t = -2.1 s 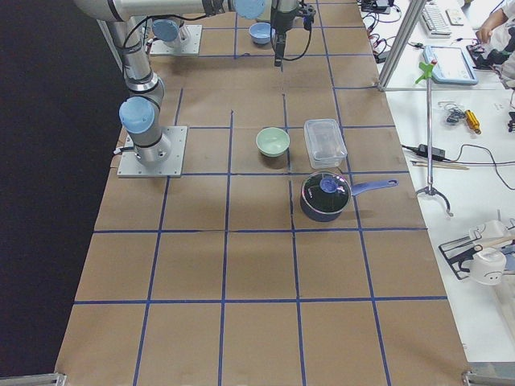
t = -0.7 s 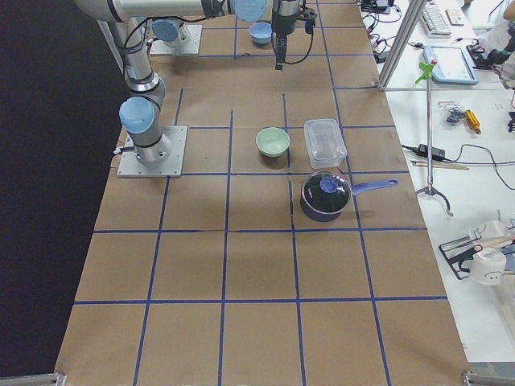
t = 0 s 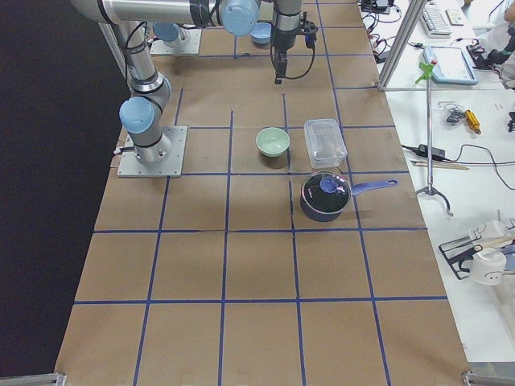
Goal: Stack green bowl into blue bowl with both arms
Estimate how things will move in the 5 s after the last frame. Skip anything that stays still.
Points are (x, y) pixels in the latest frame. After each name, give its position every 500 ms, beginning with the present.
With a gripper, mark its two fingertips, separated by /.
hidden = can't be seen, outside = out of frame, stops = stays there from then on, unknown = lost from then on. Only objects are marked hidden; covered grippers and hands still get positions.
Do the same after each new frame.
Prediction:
green bowl: (273, 142) (273, 142) (273, 142) (273, 142) (273, 142) (273, 142) (273, 142) (273, 142) (273, 142) (275, 138) (283, 122)
blue bowl: (262, 33) hidden hidden hidden hidden (263, 33) (267, 32) (271, 32) (277, 43) (283, 60) (283, 74)
robot's left gripper: outside outside outside (276, 1)/(276, 9) (268, 23)/(267, 32) (262, 34)/(261, 43) (262, 39)/(261, 43) (267, 37)/(266, 38) (276, 43)/(276, 44) (279, 65)/(279, 66) (275, 78)/(274, 79)
robot's right gripper: (277, 65)/(278, 82) (267, 90)/(269, 110) (260, 105)/(260, 126) (263, 113)/(262, 133) (266, 131)/(265, 149) (271, 140)/(271, 158) (271, 145)/(272, 163) (271, 147)/(271, 164) (271, 153)/(272, 160) (274, 155)/(274, 156) (283, 141)/(283, 142)

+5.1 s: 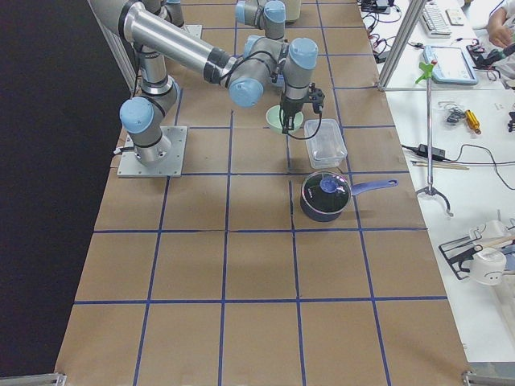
green bowl: (284, 119) (283, 110) (283, 102) (282, 93) (279, 79) (277, 64) (275, 50) (278, 61) (282, 72) (283, 76) (283, 79)
robot's left gripper: (275, 80)/(274, 81) (276, 85)/(274, 87) (281, 57)/(274, 67) (274, 8)/(269, 19) outside/(267, 0) stops
robot's right gripper: (284, 137)/(284, 138) (283, 110)/(284, 111) (282, 105)/(283, 106) (281, 106)/(281, 107) (284, 86)/(284, 87) (278, 62)/(278, 63) (272, 58)/(272, 58) (279, 71)/(279, 71) (281, 79)/(281, 80) (281, 80)/(281, 83) (287, 67)/(285, 79)

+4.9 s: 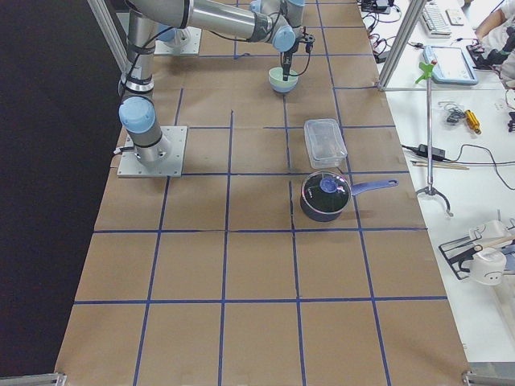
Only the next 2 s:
robot's right gripper: (287, 70)/(285, 80) (281, 58)/(280, 71) (272, 58)/(271, 72) (269, 54)/(268, 69) (269, 53)/(268, 68)

